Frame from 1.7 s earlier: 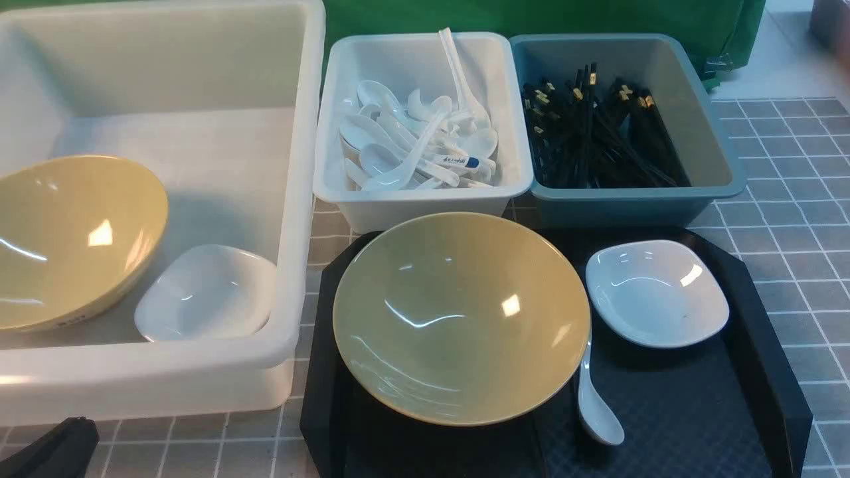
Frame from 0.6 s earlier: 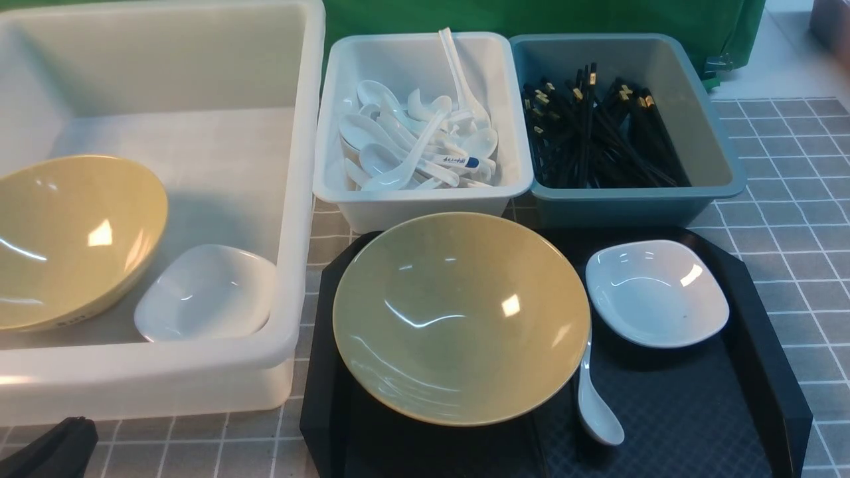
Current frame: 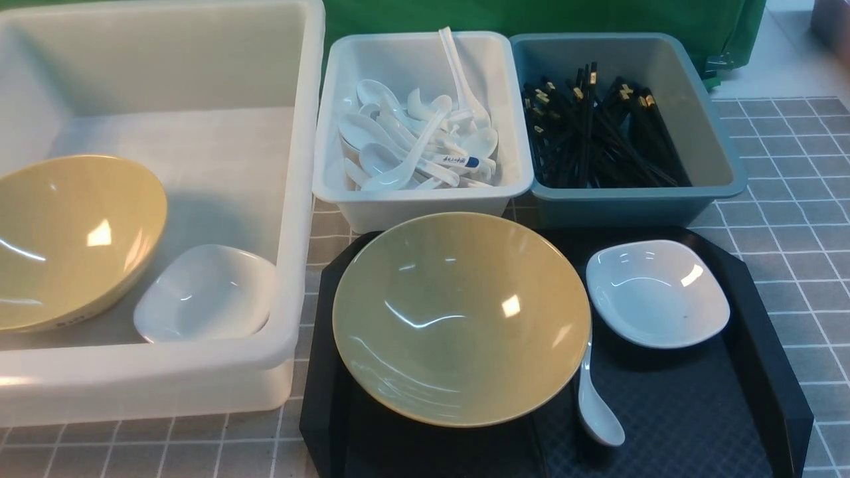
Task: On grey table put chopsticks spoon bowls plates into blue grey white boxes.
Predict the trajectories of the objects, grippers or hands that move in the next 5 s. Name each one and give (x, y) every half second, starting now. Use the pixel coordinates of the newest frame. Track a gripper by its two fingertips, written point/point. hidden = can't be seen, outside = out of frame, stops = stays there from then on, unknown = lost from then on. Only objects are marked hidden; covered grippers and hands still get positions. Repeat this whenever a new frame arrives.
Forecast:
large yellow bowl: (461, 319) (461, 319) (461, 319) (461, 319) (478, 333) (476, 325) (397, 228) (319, 132) (39, 134) (44, 233) (40, 231)
robot's left gripper: outside outside (346, 190)/(347, 190) (375, 209)/(398, 229) (378, 240)/(411, 274) (412, 280)/(442, 300) (420, 289)/(434, 299) (300, 104)/(301, 104) outside outside outside
robot's right gripper: outside outside outside (847, 367)/outside (848, 363)/outside (849, 358)/outside (849, 356)/outside (849, 359)/outside (849, 360)/outside (836, 385)/(841, 383) (733, 351)/(779, 346)

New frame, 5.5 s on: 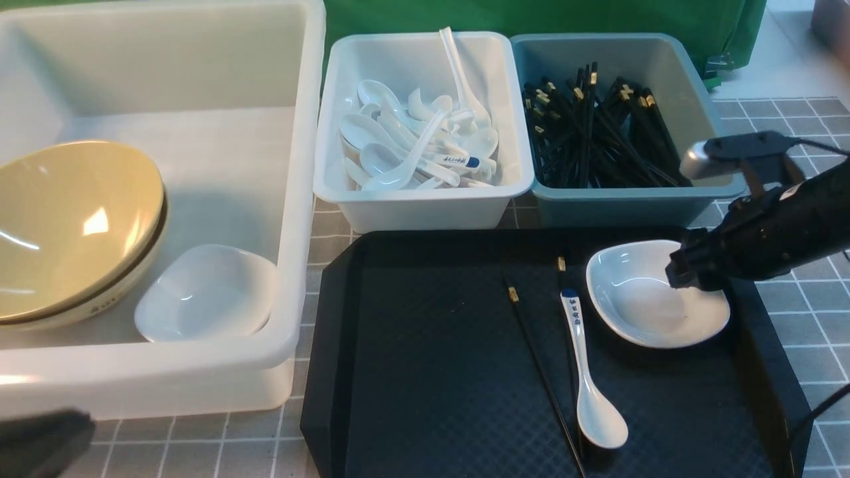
small white dish: (657, 293) (617, 241) (508, 203) (185, 233) (201, 284) (202, 292) stops
white soup spoon: (591, 378) (591, 377) (593, 376) (599, 374) (599, 374) (591, 379) (581, 384) (507, 198) (438, 106) (419, 142) (416, 145)
robot's left gripper: (79, 416)/(79, 416) (61, 411)/(61, 411) (40, 407)/(40, 407) (41, 407)/(42, 407) (41, 407)/(42, 407) (41, 407)/(42, 407) (45, 401)/(45, 401) stops
robot's right gripper: (672, 277)/(713, 270) (655, 302)/(669, 300) (536, 135)/(541, 132) (210, 183)/(215, 177) (222, 228)/(252, 193) (553, 217)/(594, 184) (611, 422)/(632, 403) (603, 306)/(609, 301) (441, 74)/(462, 66) (532, 294)/(579, 269) (545, 402)/(592, 379)

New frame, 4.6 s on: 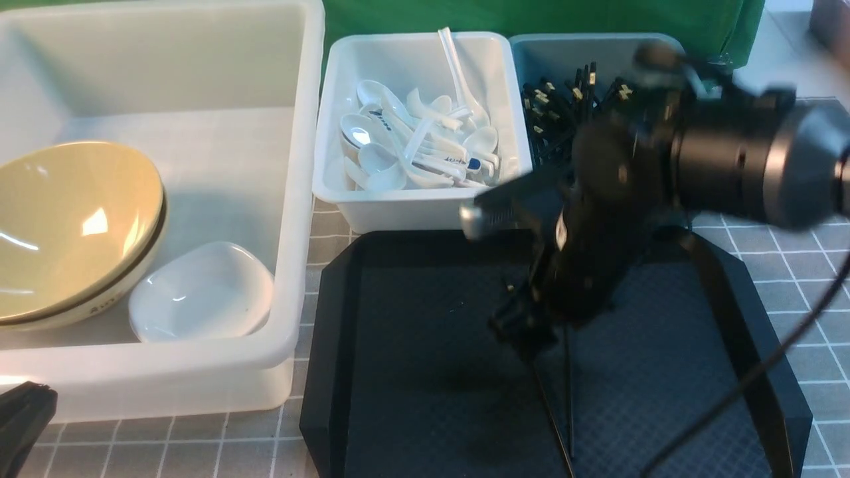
black chopstick: (539, 380) (546, 373) (558, 376) (516, 381) (499, 382) (499, 382) (499, 382) (499, 382) (491, 375) (527, 294) (575, 196)
black chopstick: (568, 356) (559, 361) (563, 369) (615, 352) (638, 345) (631, 323) (625, 127) (603, 107) (598, 117) stops
robot's right gripper: (525, 336)/(572, 312) (548, 403)/(591, 381) (563, 382)/(572, 376) (597, 282)/(599, 279) (627, 330)/(651, 321) (630, 361)/(634, 358) (615, 69)/(624, 65) (557, 195)/(596, 180) (462, 374)/(480, 354) (475, 181)/(479, 176) (605, 49)/(643, 38)

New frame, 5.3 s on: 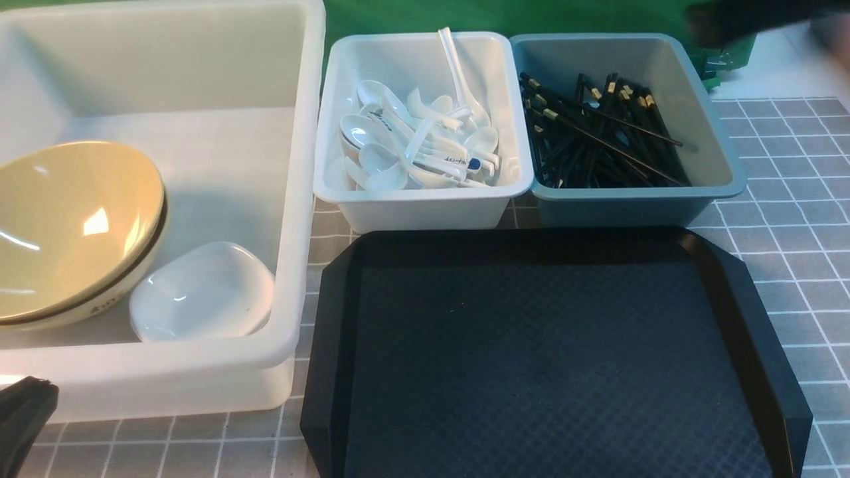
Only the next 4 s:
robot's left gripper: (44, 394)/(44, 394) (44, 394)/(44, 394) (45, 394)/(45, 394) (46, 395)/(46, 395) (46, 395)/(46, 395) (18, 394)/(19, 394) (54, 428)/(55, 428) stops
robot's right gripper: outside (753, 331)/(757, 328) (835, 396)/(840, 394) outside stops

